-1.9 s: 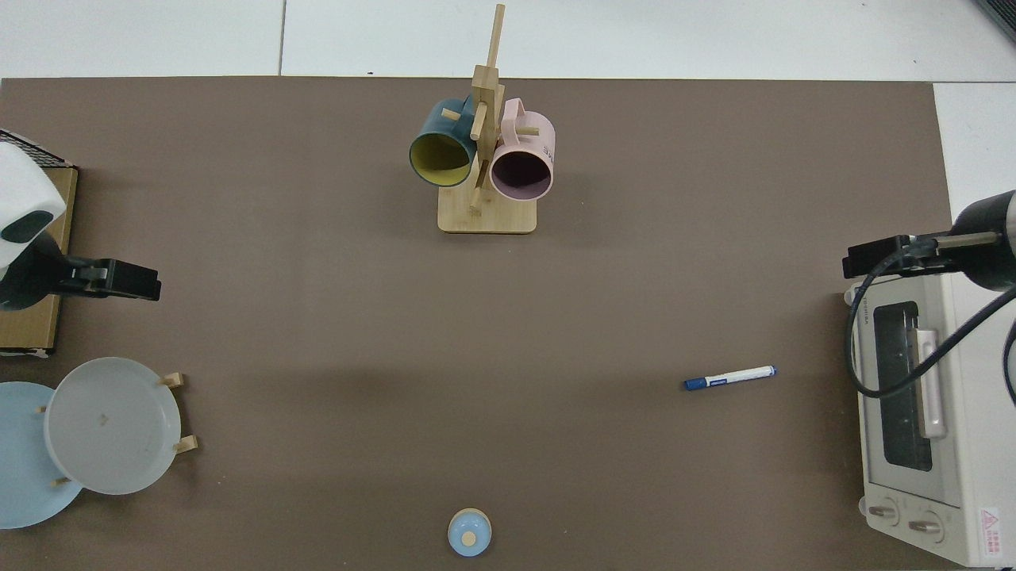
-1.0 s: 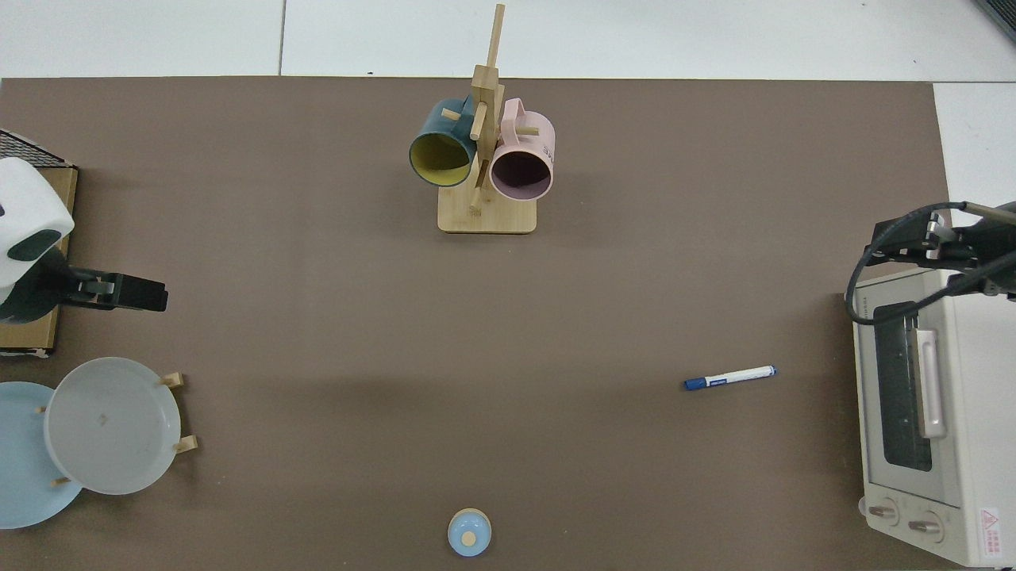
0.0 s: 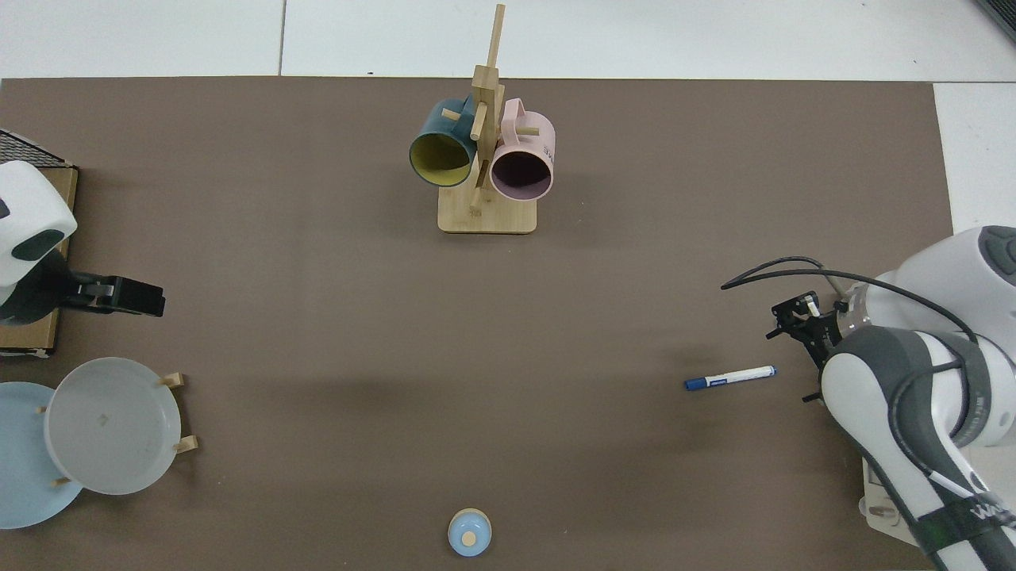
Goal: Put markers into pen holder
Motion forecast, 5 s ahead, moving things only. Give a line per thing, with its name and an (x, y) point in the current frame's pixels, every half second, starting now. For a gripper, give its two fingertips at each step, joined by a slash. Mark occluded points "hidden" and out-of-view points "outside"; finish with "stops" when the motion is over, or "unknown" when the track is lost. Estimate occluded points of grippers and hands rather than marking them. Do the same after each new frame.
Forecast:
white marker with blue cap: (730, 377) (730, 377) (730, 377) (730, 377) (730, 377) (731, 376) (678, 350) (573, 322) (480, 312) (438, 295) (398, 295)
robot's left gripper: (159, 307)/(78, 301) (161, 299)/(80, 293) (169, 297)/(92, 286) (173, 294)/(98, 280) (170, 299)/(99, 275) (162, 309)/(102, 266) (156, 318)/(118, 257) (184, 322)/(185, 246) (241, 316)/(254, 239) (299, 325)/(313, 246) (330, 320)/(347, 239)
robot's right gripper: (808, 396)/(773, 339) (778, 400)/(759, 342) (775, 397)/(756, 342) (771, 401)/(750, 348) (762, 384)/(752, 363) (757, 369)/(753, 359) (711, 348)/(707, 337) (605, 327)/(603, 314) (500, 328)/(501, 314) (452, 313)/(456, 300) (425, 321)/(429, 309)

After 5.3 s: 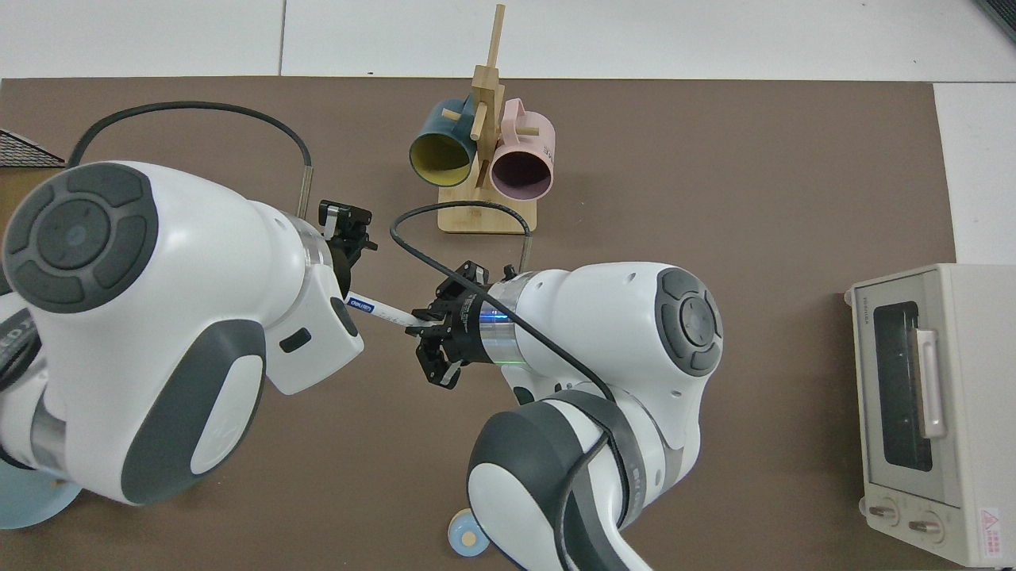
white marker with blue cap: (376, 309) (376, 309) (376, 311) (376, 313) (297, 308) (154, 296) hidden hidden hidden hidden hidden
robot's left gripper: (350, 326)/(369, 249) (358, 329)/(371, 280) (361, 314)/(365, 299) (340, 319)/(344, 304) (227, 308)/(229, 294) (65, 298)/(66, 284) outside outside outside outside outside
robot's right gripper: (412, 332)/(416, 320) (413, 331)/(417, 318) (410, 333)/(415, 321) (462, 379)/(455, 322) (660, 360)/(602, 309) (857, 340)/(781, 316) (979, 333)/(894, 332) (983, 326)/(895, 327) (990, 328)/(900, 328) stops

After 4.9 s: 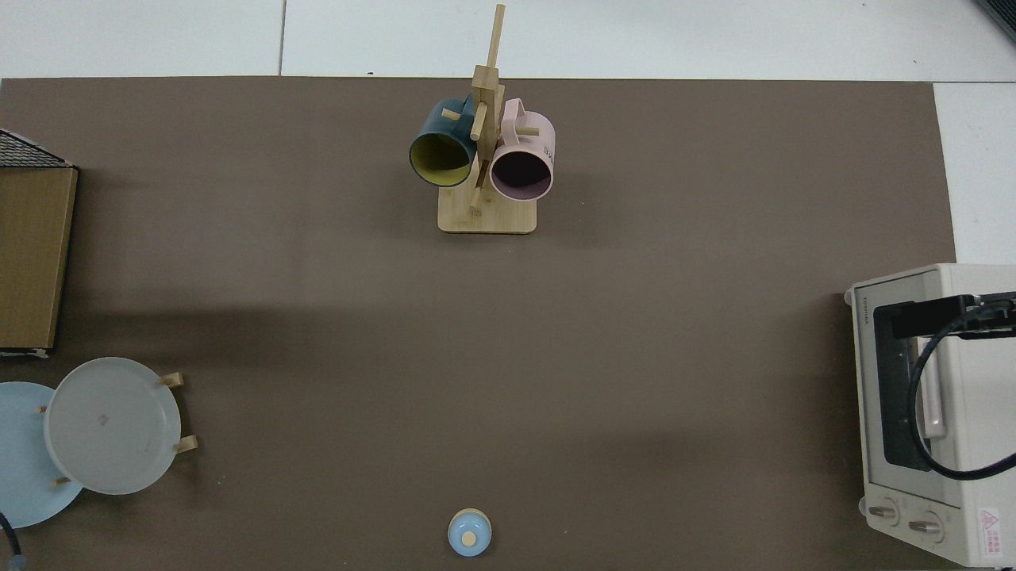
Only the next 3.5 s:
robot's left gripper: outside outside (131, 280)/(89, 223) (187, 287)/(118, 270) (185, 294)/(110, 292) (159, 291)/(74, 288) (143, 287)/(55, 283) (144, 298)/(60, 288)

